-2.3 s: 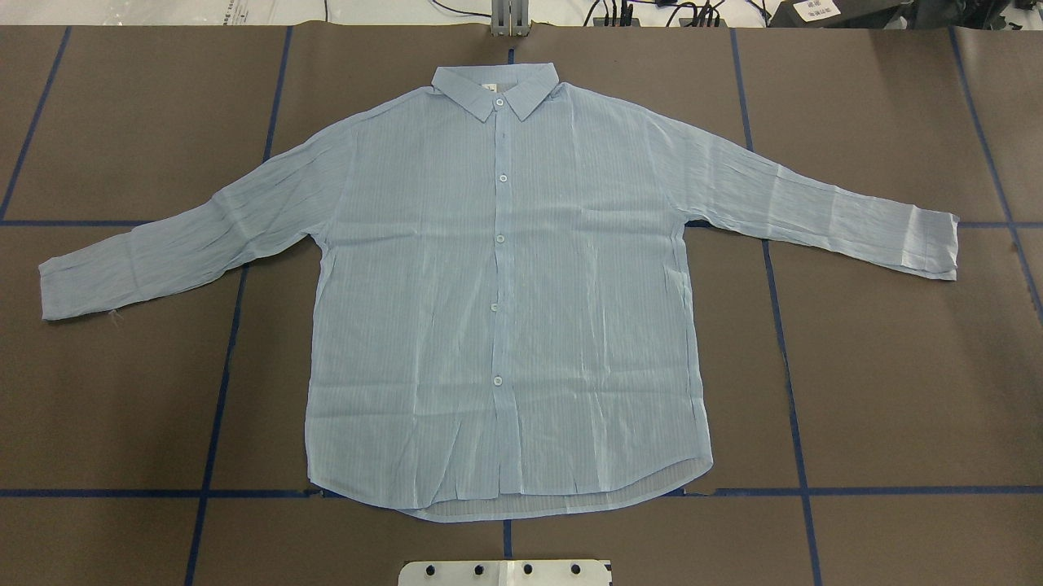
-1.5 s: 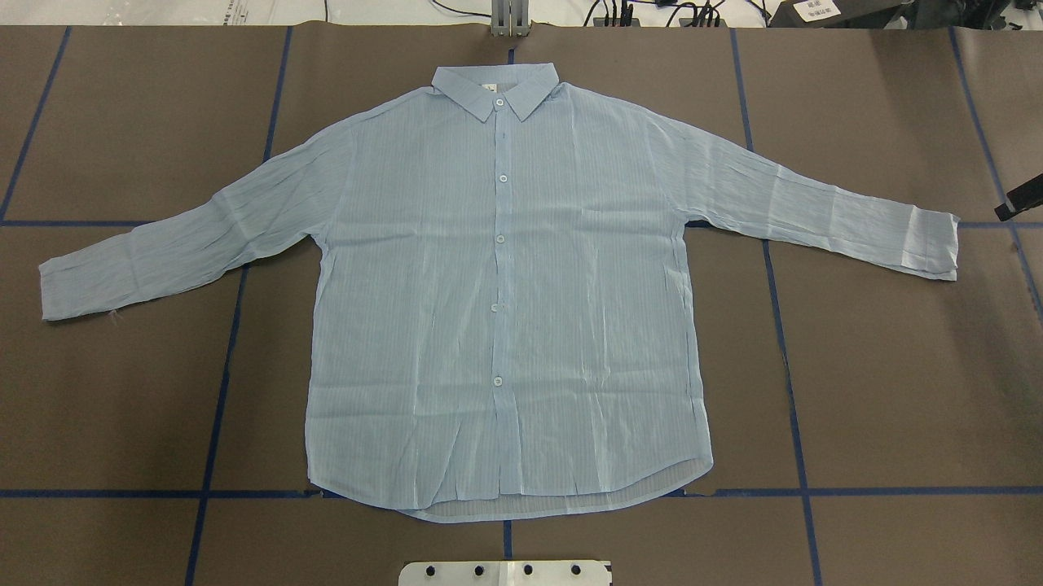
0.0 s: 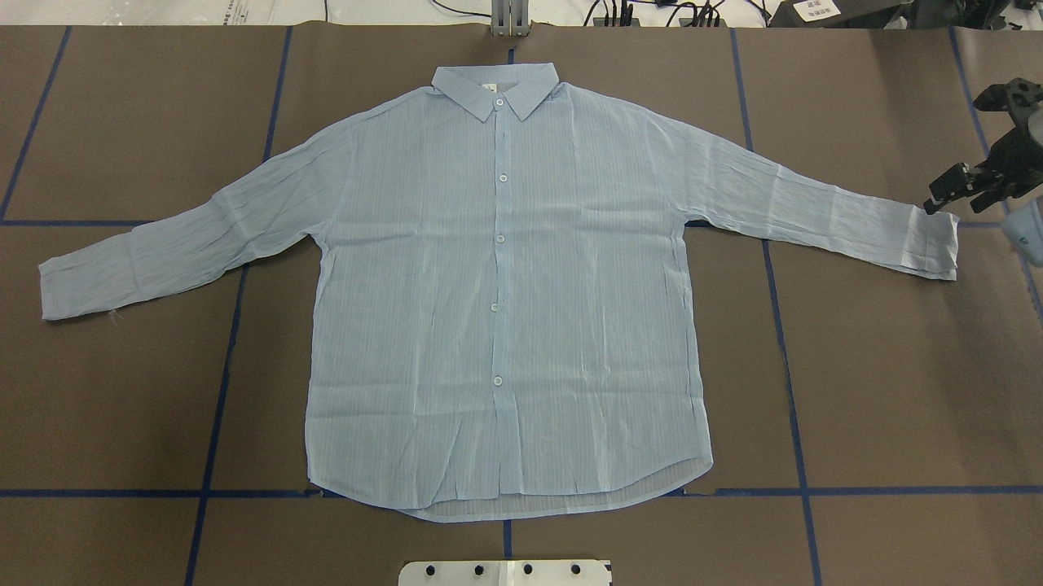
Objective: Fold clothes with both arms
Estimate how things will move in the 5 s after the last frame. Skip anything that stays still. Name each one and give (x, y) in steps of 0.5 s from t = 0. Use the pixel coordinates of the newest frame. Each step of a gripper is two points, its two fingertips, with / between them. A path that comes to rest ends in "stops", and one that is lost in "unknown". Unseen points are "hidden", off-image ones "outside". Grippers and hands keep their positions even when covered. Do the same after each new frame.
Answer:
light blue button-up shirt: (499, 286) (499, 286) (499, 286) (499, 286) (498, 286) (489, 287) (476, 288) (469, 289) stops
robot's right gripper: (930, 210)/(974, 208) (933, 214)/(972, 213) (936, 219)/(972, 218) (942, 218)/(954, 218) (928, 210)/(928, 210) (846, 193)/(846, 193) (712, 162)/(712, 162) (567, 120)/(568, 120) (462, 123)/(463, 123) (427, 130)/(428, 130) (423, 138)/(425, 139)

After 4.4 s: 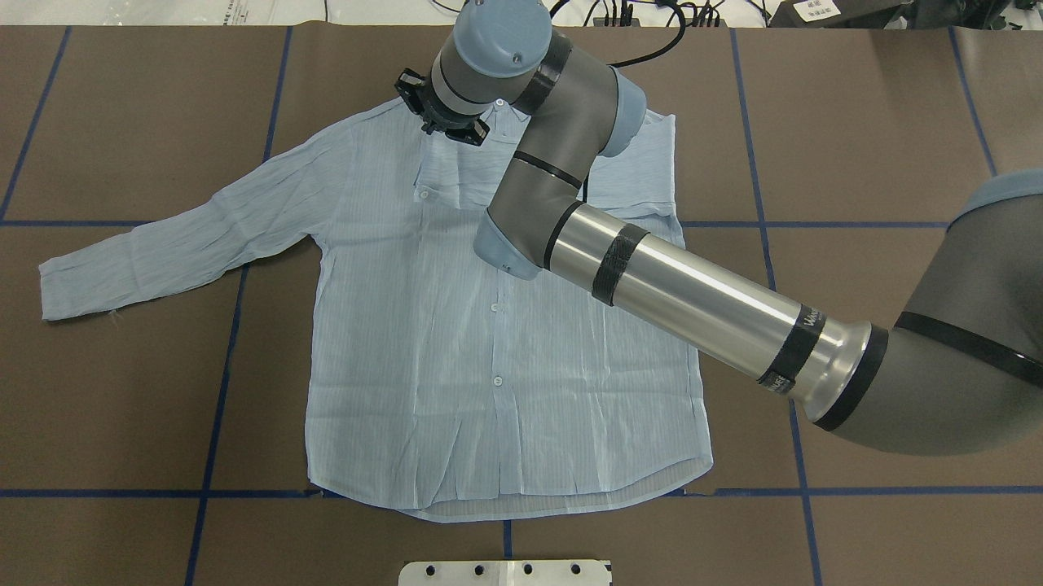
robot's left gripper: outside outside outside outside outside/(7, 216) (17, 245)/(66, 243) (30, 255)/(73, 253) (38, 263)/(77, 261) (51, 267)/(70, 266) (81, 253)/(82, 253) (177, 183)/(177, 182)
robot's right gripper: (430, 128)/(431, 129) (425, 134)/(426, 135) (398, 153)/(423, 170) (395, 141)/(445, 180) (471, 130)/(520, 172) (526, 130)/(574, 172) (534, 132)/(582, 173) (533, 131)/(581, 172) (532, 130)/(580, 172) (536, 128)/(584, 170) (585, 116)/(633, 155)

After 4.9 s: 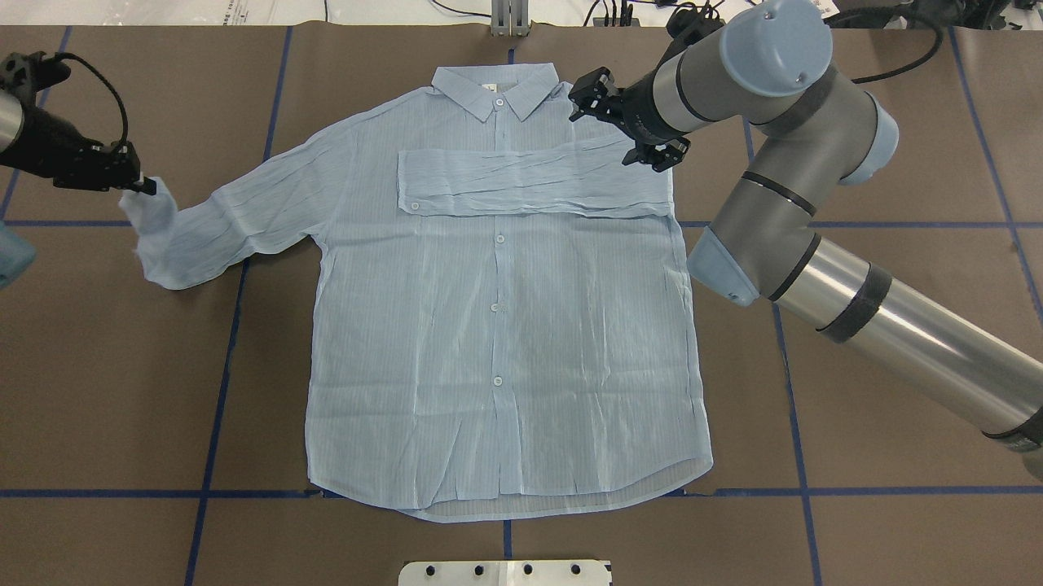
light blue button-up shirt: (471, 291) (489, 295) (500, 297) stops
robot's left gripper: (159, 192)/(159, 192) (344, 161)/(345, 161) (473, 152)/(473, 152) (537, 152)/(537, 152) (559, 171)/(559, 171) (561, 183)/(594, 160) (529, 212)/(574, 179) (438, 227)/(481, 193) (384, 213)/(427, 179) (377, 210)/(420, 175) (376, 210)/(419, 176)
robot's right gripper: (578, 118)/(626, 157) (625, 113)/(674, 150) (641, 120)/(689, 156) (645, 125)/(692, 160) (654, 127)/(701, 162) (668, 133)/(715, 167) (671, 180)/(719, 215) (694, 294)/(745, 330) (674, 388)/(724, 424) (672, 425)/(722, 458) (676, 438)/(720, 467)

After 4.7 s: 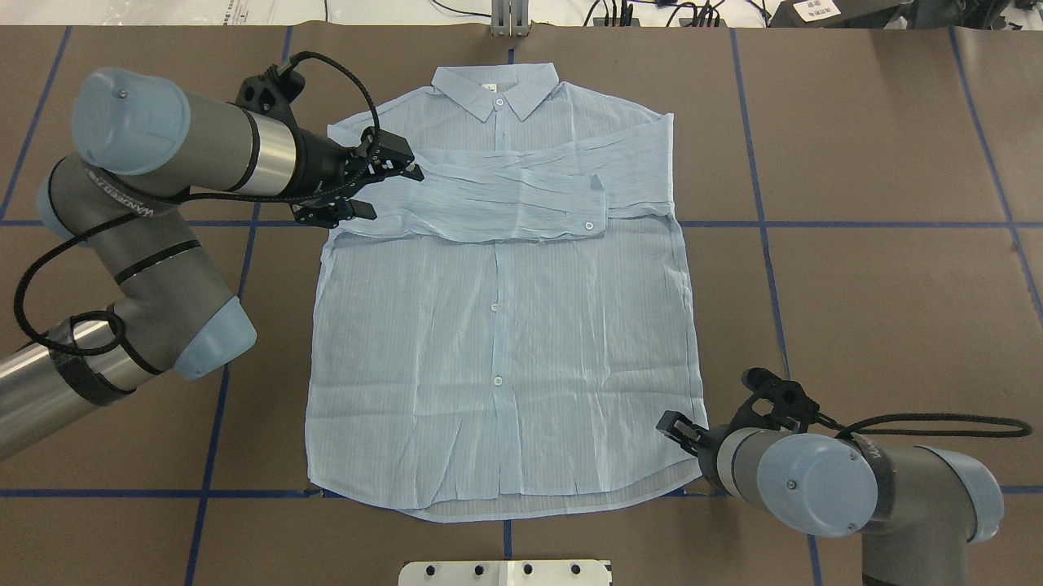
robot's left gripper: (377, 210)/(419, 175) (375, 210)/(418, 175) (374, 207)/(416, 172) (371, 208)/(414, 173) (365, 211)/(407, 176) (300, 292)/(347, 257) (269, 403)/(320, 371) (280, 455)/(335, 422) (292, 471)/(339, 445) (306, 476)/(328, 464) (306, 484)/(326, 473)
robot's right gripper: (672, 430)/(721, 462) (679, 440)/(719, 467) (683, 442)/(719, 466) (689, 447)/(713, 462) (699, 454)/(699, 454) (694, 458)/(694, 458) (692, 463)/(692, 463) stops

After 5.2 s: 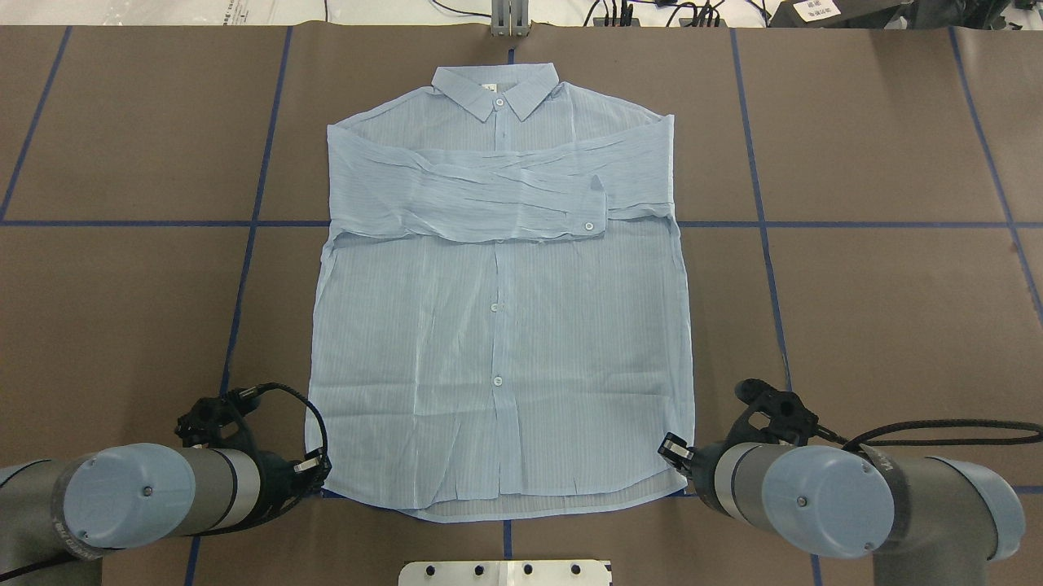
light blue button-up shirt: (504, 300) (504, 300) (506, 308) (505, 292) (503, 269) (501, 247) (499, 232) (502, 223) (501, 211) stops
robot's left gripper: (308, 483)/(324, 475) (317, 480)/(317, 480) (322, 486)/(322, 486) (308, 503)/(308, 503) (312, 404)/(312, 404) (296, 293)/(297, 293) (289, 225)/(289, 225) (318, 178)/(318, 178) (321, 141)/(321, 140) (324, 130)/(325, 130) (326, 131)/(326, 131)
robot's right gripper: (684, 465)/(685, 465) (684, 465)/(684, 466) (698, 481)/(698, 481) (723, 487)/(723, 487) (719, 410)/(719, 410) (711, 299)/(711, 299) (699, 215)/(699, 215) (686, 161)/(686, 161) (677, 129)/(677, 130) stops

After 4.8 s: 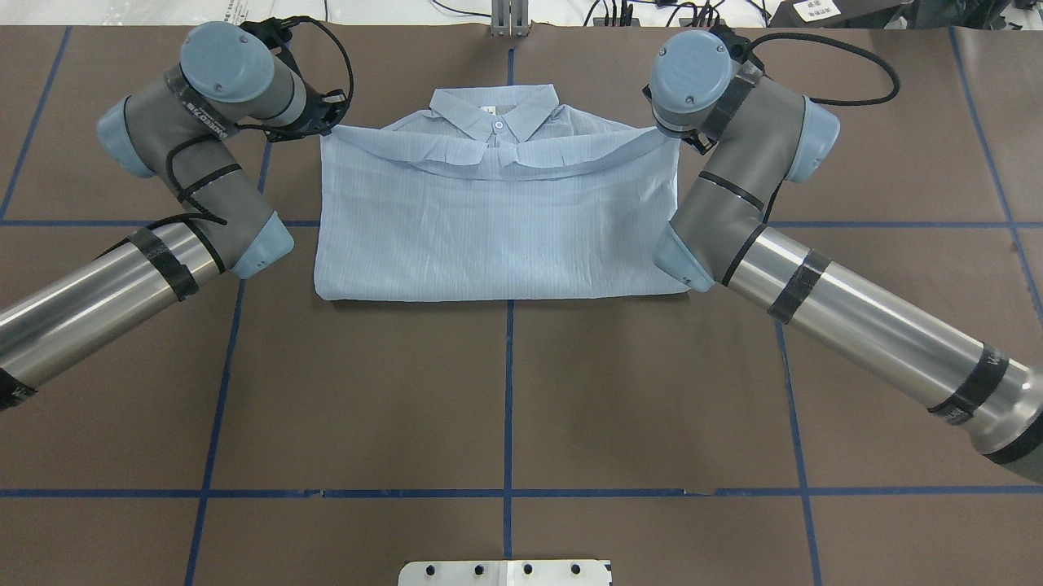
light blue button-up shirt: (500, 203) (500, 203) (500, 203) (500, 203) (500, 203) (500, 203) (499, 205) (529, 238) (562, 285) (587, 333) (612, 380)
robot's left gripper: (326, 130)/(327, 130) (317, 134)/(337, 126) (311, 129)/(336, 118) (303, 132)/(328, 120) (299, 134)/(324, 122) (296, 137)/(321, 125) (296, 137)/(321, 125) (302, 133)/(327, 121) (317, 141)/(342, 128) (339, 161)/(363, 145) (351, 224)/(377, 204)
robot's right gripper: (677, 128)/(678, 128) (670, 129)/(674, 133) (656, 143)/(692, 177) (675, 230)/(720, 269) (676, 251)/(718, 291) (680, 260)/(704, 285) (683, 272)/(683, 272) (713, 310)/(713, 310) (760, 459)/(761, 459) outside (739, 556)/(772, 582)

